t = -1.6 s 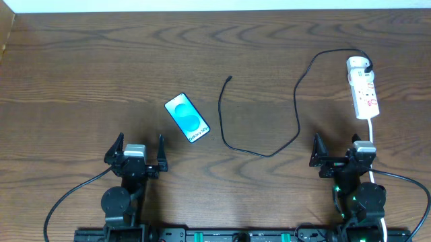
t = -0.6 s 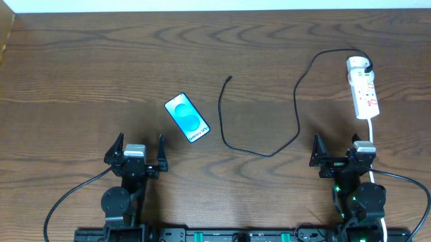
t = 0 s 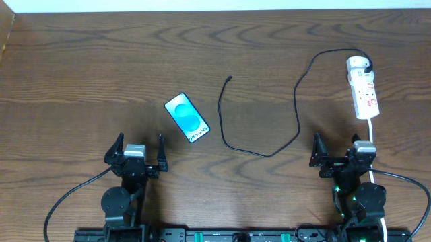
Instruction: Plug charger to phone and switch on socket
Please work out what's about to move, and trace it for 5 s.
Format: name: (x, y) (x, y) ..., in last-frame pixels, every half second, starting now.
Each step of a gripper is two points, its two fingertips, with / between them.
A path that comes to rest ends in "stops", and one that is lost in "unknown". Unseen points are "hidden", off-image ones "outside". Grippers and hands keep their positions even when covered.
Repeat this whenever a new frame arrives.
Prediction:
robot's left gripper: (125, 135)/(161, 137) (125, 135)/(161, 137) (125, 135)/(161, 137) (126, 136)/(161, 138) (126, 124)/(162, 128) (136, 95)/(170, 100) (156, 81)/(185, 86) (153, 63)/(184, 57) (158, 84)/(186, 70) (163, 102)/(187, 84) (171, 120)/(195, 104)

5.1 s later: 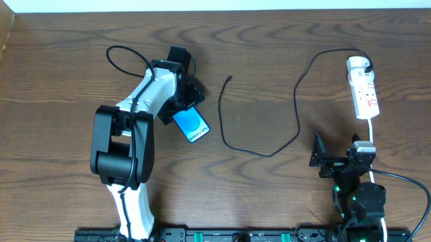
blue-screen smartphone: (187, 118) (187, 118) (187, 118) (185, 118) (179, 118) (176, 116) (175, 111) (177, 107) stops
robot's left gripper: (171, 120)/(195, 104) (175, 126)/(199, 110) (177, 127)/(199, 112) (179, 126)/(197, 113) (170, 127)/(188, 114) (172, 125)/(189, 110) (172, 121)/(184, 102) (183, 119)/(188, 96) stops
robot's right gripper: (317, 136)/(352, 136) (317, 136)/(352, 136) (317, 136)/(352, 136) (317, 136)/(352, 136) (317, 136)/(352, 136) (317, 136)/(352, 136) (317, 136)/(352, 136) (317, 136)/(352, 136) (307, 139)/(341, 134) (296, 119)/(328, 110) (274, 95)/(297, 90)

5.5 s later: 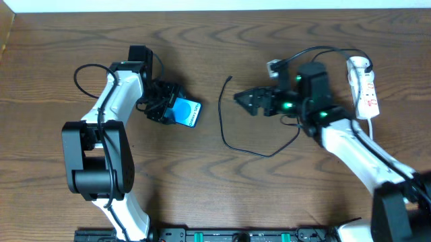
blue-screen smartphone: (176, 109) (181, 106) (192, 108) (198, 110) (199, 111) (213, 97) (221, 76) (223, 62) (223, 52) (218, 53) (215, 53)
robot's left gripper: (175, 121)/(182, 100) (184, 118)/(191, 96) (197, 121)/(206, 100) (201, 122)/(210, 101) (202, 122)/(210, 101) (203, 109)/(212, 88) (214, 77)/(220, 58) (217, 68)/(222, 49) (215, 59)/(218, 39) (214, 50)/(216, 35) (213, 47)/(214, 34)
robot's right gripper: (236, 97)/(254, 94) (207, 104)/(221, 105) (207, 107)/(218, 108) (206, 112)/(212, 113) (208, 111)/(208, 111) (219, 99)/(219, 99) (229, 72)/(229, 72) (241, 47)/(241, 47) (227, 53)/(227, 53) (219, 53)/(219, 53) (219, 53)/(219, 53)

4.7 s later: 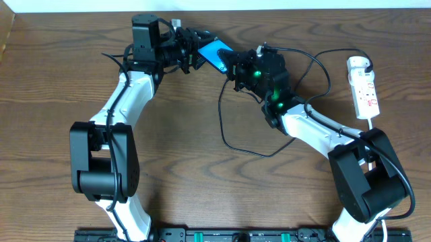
blue-screen smartphone: (215, 54) (214, 52) (211, 53) (212, 52) (198, 51) (173, 57) (167, 58) (165, 61) stops
robot's left gripper: (213, 48)/(215, 35) (213, 46)/(214, 33) (210, 45)/(210, 35) (210, 41)/(210, 40) (196, 39)/(196, 38) (169, 47)/(169, 46) (163, 48)/(163, 47) (162, 48)/(162, 47) stops
robot's right gripper: (219, 53)/(219, 53) (217, 53)/(217, 53) (214, 54)/(214, 54) (215, 51)/(215, 54) (216, 45)/(221, 70) (240, 88)/(256, 100) (248, 83)/(261, 87) (230, 68)/(241, 71) (224, 75)/(231, 80) (221, 79)/(227, 84) (220, 79)/(226, 83)

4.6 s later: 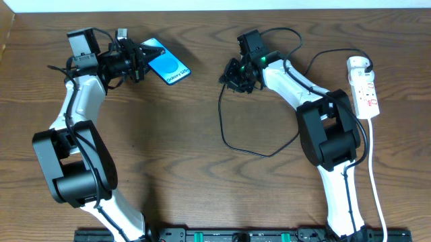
blue-screen smartphone: (166, 62) (166, 62) (166, 62) (166, 59) (165, 53) (165, 47) (163, 38) (156, 33) (156, 34) (158, 35) (160, 35)
black charger cable: (286, 106) (286, 106) (286, 106) (285, 107) (283, 108) (281, 110) (271, 104) (268, 101) stops
robot's left gripper: (163, 51)/(163, 50) (163, 51)/(163, 51) (163, 52)/(163, 51) (163, 52)/(163, 51) (166, 49)/(166, 48) (167, 31)/(167, 30) (164, 22)/(163, 21) (153, 18)/(152, 17) (154, 19)/(154, 18) (159, 21)/(159, 20) (163, 21)/(163, 20)
robot's right gripper: (221, 79)/(227, 84) (220, 78)/(226, 82) (220, 83)/(221, 84) (223, 80)/(223, 80) (232, 86)/(232, 86) (204, 101)/(204, 101) (186, 85)/(186, 85) (184, 83)/(184, 83) stops

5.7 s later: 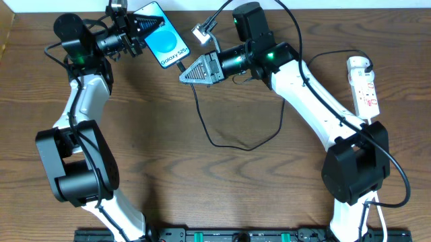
blue-screen smartphone: (161, 35) (162, 36) (166, 36) (165, 45) (176, 62) (186, 80) (197, 97) (199, 113) (198, 118) stops
black charger cable: (267, 100) (267, 100) (267, 101) (266, 105) (272, 112) (277, 120) (283, 127) (284, 133) stops
robot's left gripper: (163, 21)/(163, 20) (166, 21)/(165, 20) (170, 22)/(170, 21) (171, 31)/(171, 30) (192, 44)/(192, 43) (201, 83)/(202, 82) (201, 88)/(201, 87) (200, 109)/(200, 108) (200, 113)/(204, 111) (193, 117)/(203, 110) (185, 117)/(198, 110)
robot's right gripper: (182, 78)/(182, 78) (182, 77)/(182, 77) (182, 80)/(183, 80) (238, 64)/(245, 66) (253, 75)/(263, 77) (256, 79)/(267, 80) (251, 86)/(262, 86) stops

